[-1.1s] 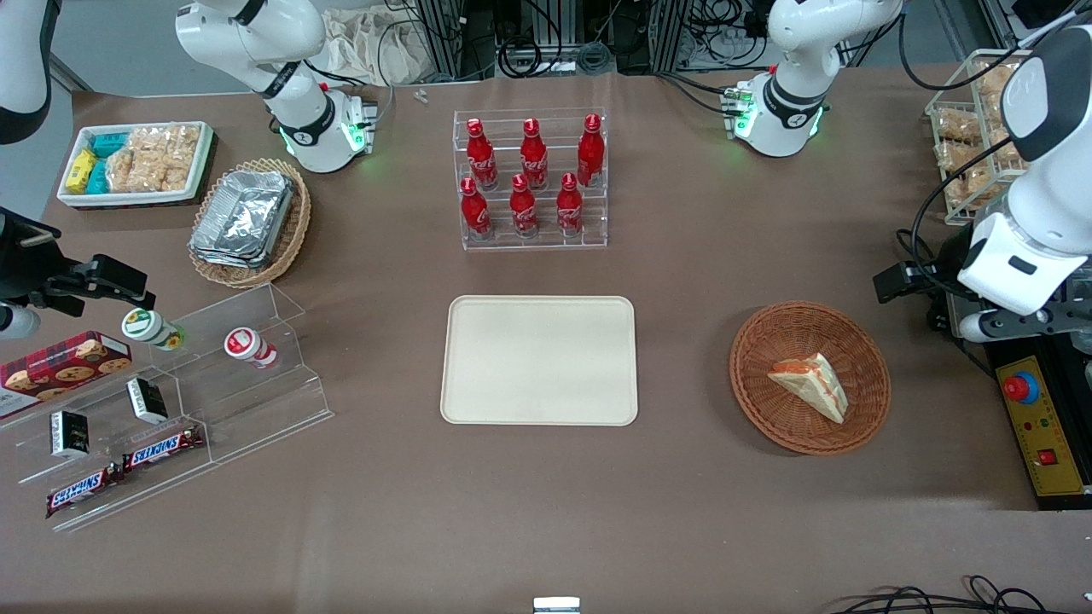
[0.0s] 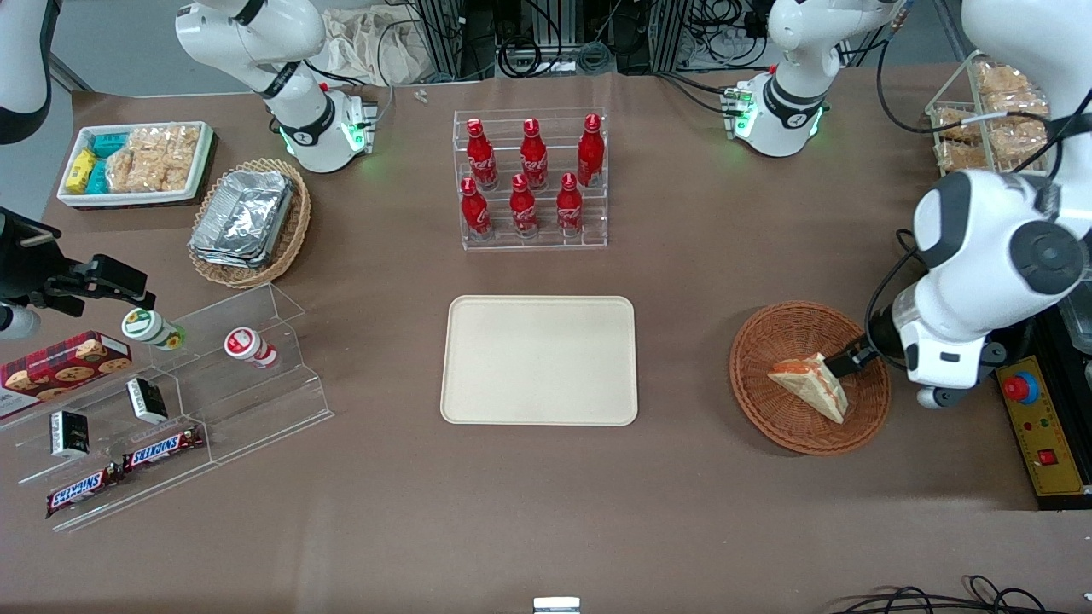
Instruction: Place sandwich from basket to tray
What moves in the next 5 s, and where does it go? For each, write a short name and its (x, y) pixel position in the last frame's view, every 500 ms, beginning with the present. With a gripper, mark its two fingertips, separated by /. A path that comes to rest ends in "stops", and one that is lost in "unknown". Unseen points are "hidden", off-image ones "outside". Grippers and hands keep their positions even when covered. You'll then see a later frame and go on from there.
triangular sandwich: (812, 385) (812, 385) (812, 385) (811, 386) (811, 387) (775, 384) (735, 381) (694, 377) (662, 374) (630, 371) (609, 368)
gripper: (836, 374)/(875, 342) (831, 396)/(858, 357) (816, 401)/(840, 360) (809, 398)/(832, 360) (810, 393)/(819, 377) (839, 397)/(844, 388) (828, 370)/(835, 364) (703, 353)/(713, 352) (631, 353)/(640, 353) (611, 352)/(618, 353) (601, 357)/(618, 359)

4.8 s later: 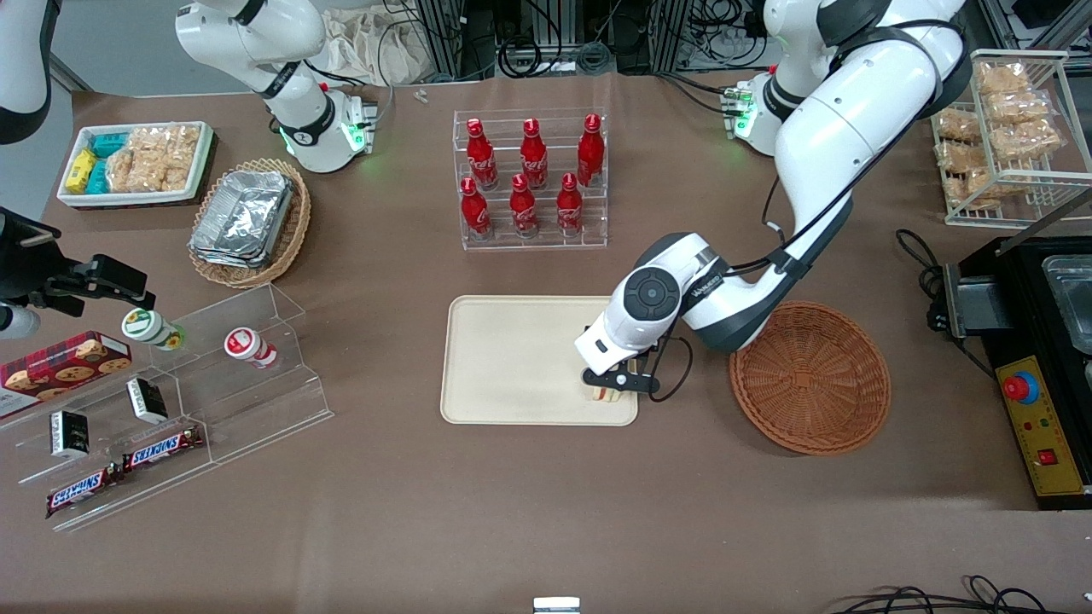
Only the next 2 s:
gripper: (607, 353)/(615, 355) (595, 364)/(634, 368) (640, 381)/(696, 379) (725, 384)/(783, 368) (852, 337)/(911, 323)

